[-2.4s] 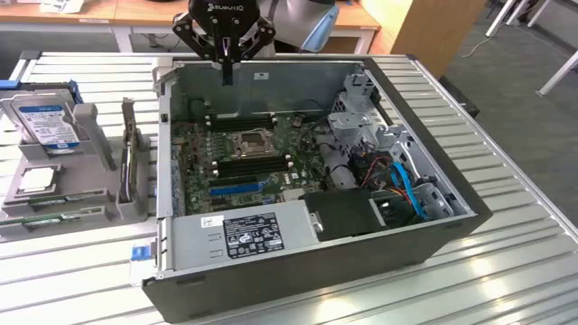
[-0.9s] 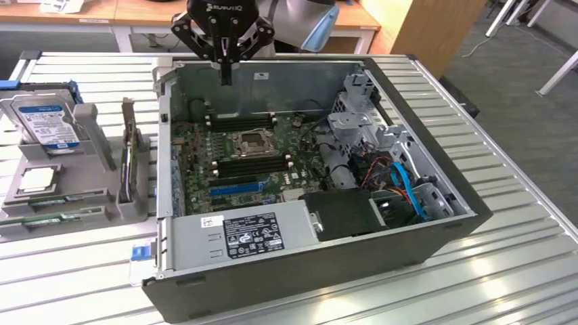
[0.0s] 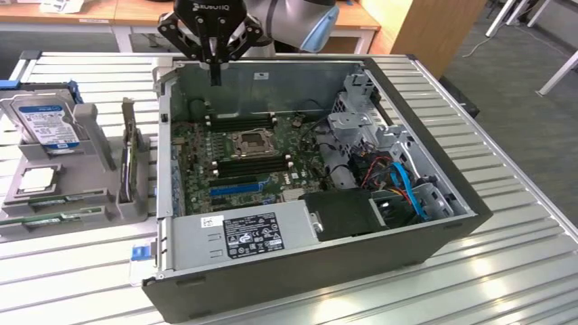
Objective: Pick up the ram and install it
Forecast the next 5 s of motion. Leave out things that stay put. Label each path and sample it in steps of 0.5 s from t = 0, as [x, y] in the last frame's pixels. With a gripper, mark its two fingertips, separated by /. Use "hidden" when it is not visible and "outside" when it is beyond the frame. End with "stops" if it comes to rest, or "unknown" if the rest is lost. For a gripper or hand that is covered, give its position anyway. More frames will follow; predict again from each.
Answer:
black robot gripper: [213, 86]/[219, 86] [207, 86]/[213, 86] [201, 86]/[206, 86] [194, 87]/[200, 87] [187, 87]/[193, 87] [181, 87]/[186, 87] [174, 87]/[179, 87] [167, 87]/[173, 87] [159, 87]/[166, 87] [153, 88]/[159, 88] [146, 88]/[152, 88]

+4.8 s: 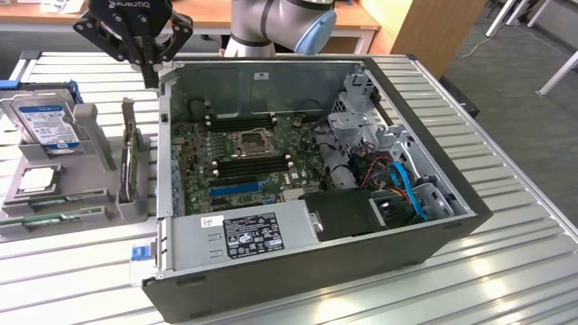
black robot gripper: [149, 88]/[155, 88] [142, 88]/[148, 88] [135, 88]/[141, 88] [128, 88]/[135, 88] [121, 89]/[127, 89] [113, 89]/[119, 89] [105, 89]/[112, 89] [98, 89]/[104, 89] [90, 90]/[96, 90] [82, 90]/[88, 90] [74, 91]/[80, 91]

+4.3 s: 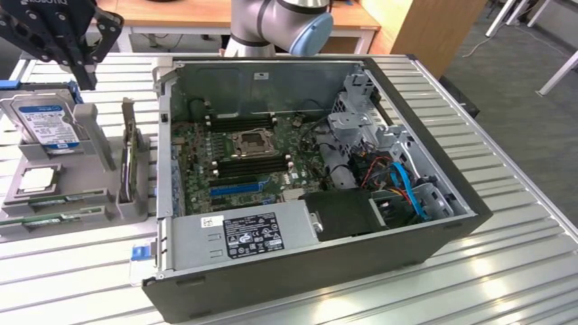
black robot gripper: [85, 90]/[91, 90] [77, 91]/[83, 91] [69, 91]/[76, 91] [61, 91]/[68, 91] [53, 91]/[60, 91] [45, 92]/[52, 92] [37, 92]/[44, 92] [29, 92]/[36, 92] [20, 92]/[27, 92] [13, 93]/[20, 93] [9, 94]/[16, 93]

